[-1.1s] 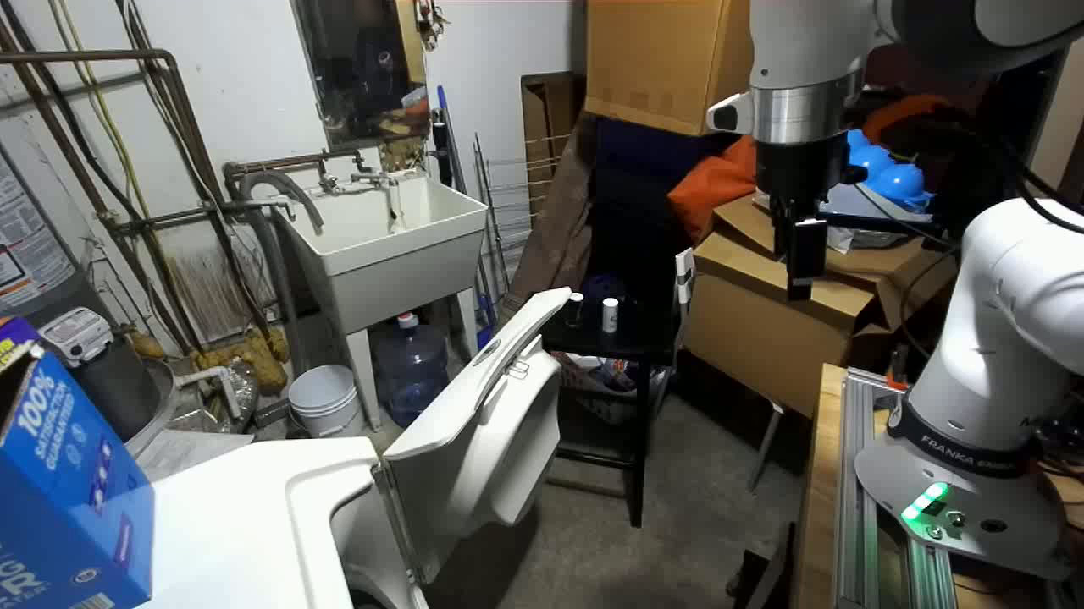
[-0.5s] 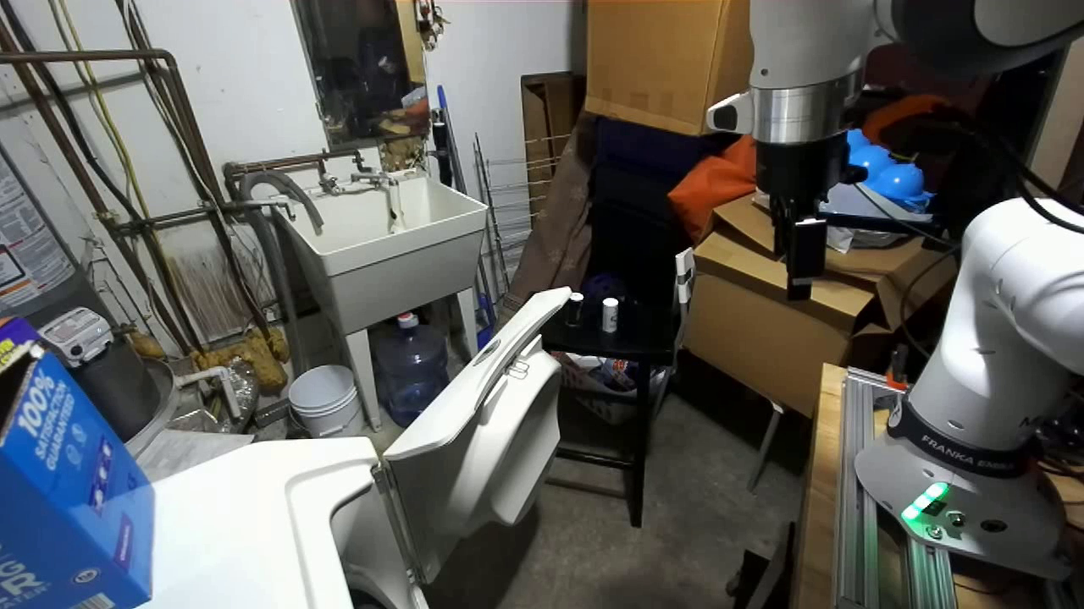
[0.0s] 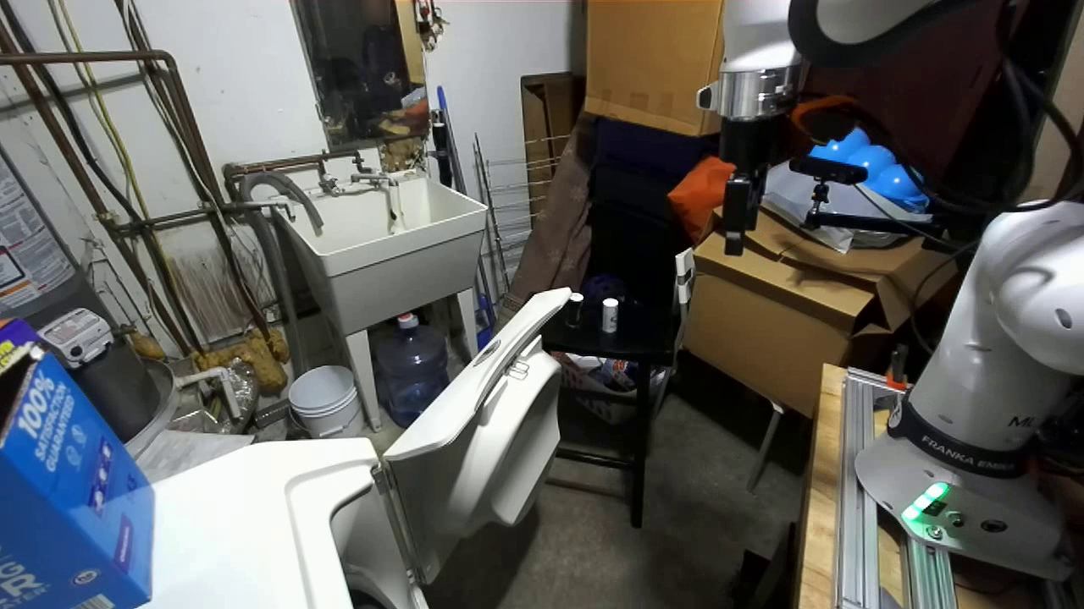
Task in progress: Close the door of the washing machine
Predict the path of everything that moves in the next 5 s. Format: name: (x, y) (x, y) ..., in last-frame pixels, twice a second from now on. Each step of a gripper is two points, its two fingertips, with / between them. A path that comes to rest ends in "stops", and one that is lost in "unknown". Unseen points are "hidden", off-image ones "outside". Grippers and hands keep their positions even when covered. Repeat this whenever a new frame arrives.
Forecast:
white washing machine door: (479, 431) (479, 431) (479, 431) (479, 431) (479, 431) (479, 431) (479, 431) (479, 431) (481, 433) (498, 450) (517, 469)
gripper: (745, 228)/(731, 251) (709, 220)/(686, 235) (707, 220)/(684, 235) (653, 218)/(628, 233) (587, 232)/(564, 244) (564, 238)/(541, 248) (560, 243)/(534, 254) (549, 279)/(521, 291) (544, 299)/(514, 311) (549, 334)/(520, 352) (555, 331)/(528, 350)

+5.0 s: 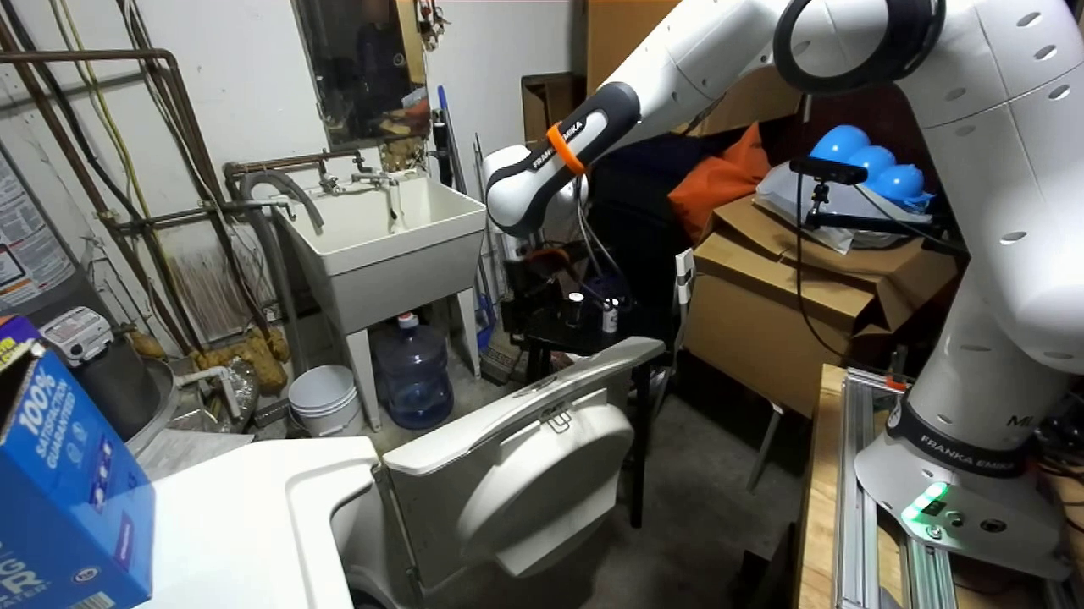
white washing machine door: (517, 469) (534, 488) (540, 499) (542, 502) (542, 502) (542, 501) (546, 513) (546, 548) (492, 572) (399, 565) (376, 556)
gripper: (555, 331)/(528, 350) (589, 308)/(565, 325) (594, 318)/(575, 338) (592, 377)/(591, 407) (597, 377)/(601, 410) (617, 370)/(605, 399) (637, 398)/(613, 422) (595, 452)/(579, 479) (547, 476)/(544, 505) (560, 399)/(561, 428) (603, 355)/(615, 391)

